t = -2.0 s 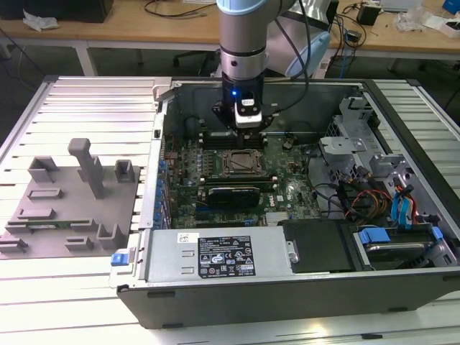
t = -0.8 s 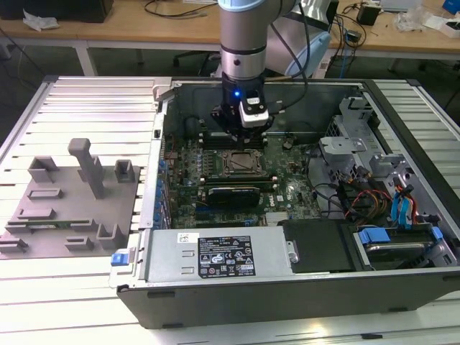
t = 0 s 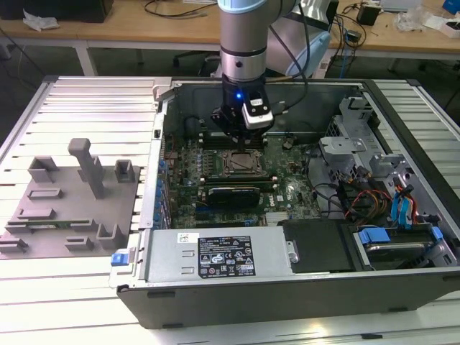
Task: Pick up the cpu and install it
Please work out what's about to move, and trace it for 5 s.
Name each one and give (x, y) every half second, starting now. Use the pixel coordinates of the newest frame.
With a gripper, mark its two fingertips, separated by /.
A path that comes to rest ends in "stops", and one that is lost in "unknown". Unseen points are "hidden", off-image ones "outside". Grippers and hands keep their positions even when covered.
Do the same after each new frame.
gripper: (242, 151)/(242, 151) (243, 153)/(243, 153) (243, 156)/(243, 156) (244, 160)/(244, 160) (245, 155)/(245, 155) (245, 152)/(245, 152) (245, 152)/(245, 152) (245, 152)/(245, 152) (245, 151)/(245, 151) (245, 150)/(245, 150) (246, 147)/(246, 147)

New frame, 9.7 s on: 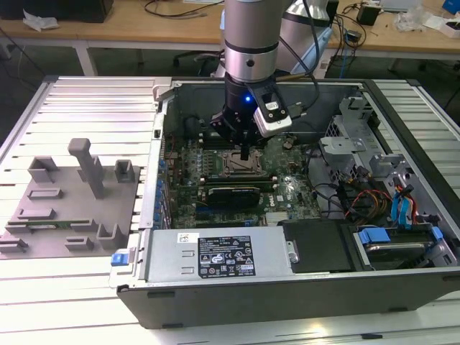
gripper: (245, 158)/(245, 158) (245, 158)/(245, 158) (244, 159)/(244, 159) (243, 160)/(242, 160) (242, 161)/(242, 161) (242, 165)/(242, 165) (242, 168)/(242, 168) stops

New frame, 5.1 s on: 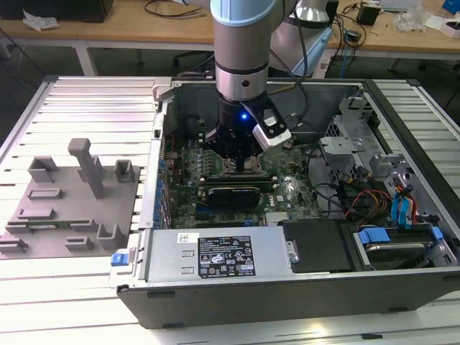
gripper: (239, 170)/(239, 170) (233, 171)/(233, 171) (231, 172)/(230, 172) (230, 171)/(230, 171) (230, 172)/(230, 172) (230, 173)/(230, 173) stops

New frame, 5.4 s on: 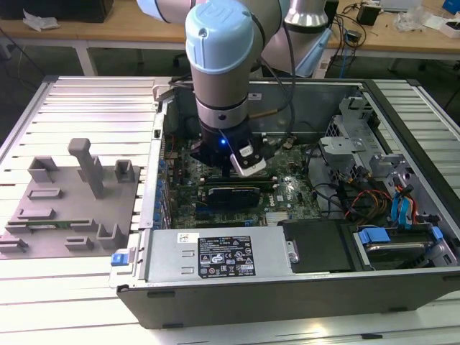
gripper: (227, 174)/(227, 174) (227, 175)/(227, 175) (227, 174)/(226, 174) (226, 174)/(225, 174) (224, 174)/(224, 174) (222, 174)/(221, 174) (219, 175)/(218, 175) (219, 175)/(218, 175) (219, 175)/(218, 175) (219, 173)/(218, 173) (219, 168)/(219, 168)

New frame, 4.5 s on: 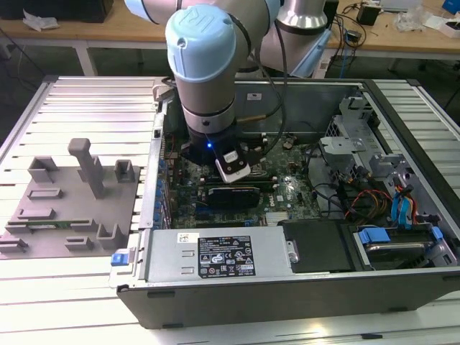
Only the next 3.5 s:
gripper: (219, 173)/(218, 173) (219, 168)/(219, 168) (220, 168)/(219, 167) (225, 168)/(225, 168) (234, 167)/(233, 167) (236, 165)/(236, 165) (236, 161)/(236, 161) (239, 159)/(239, 159)

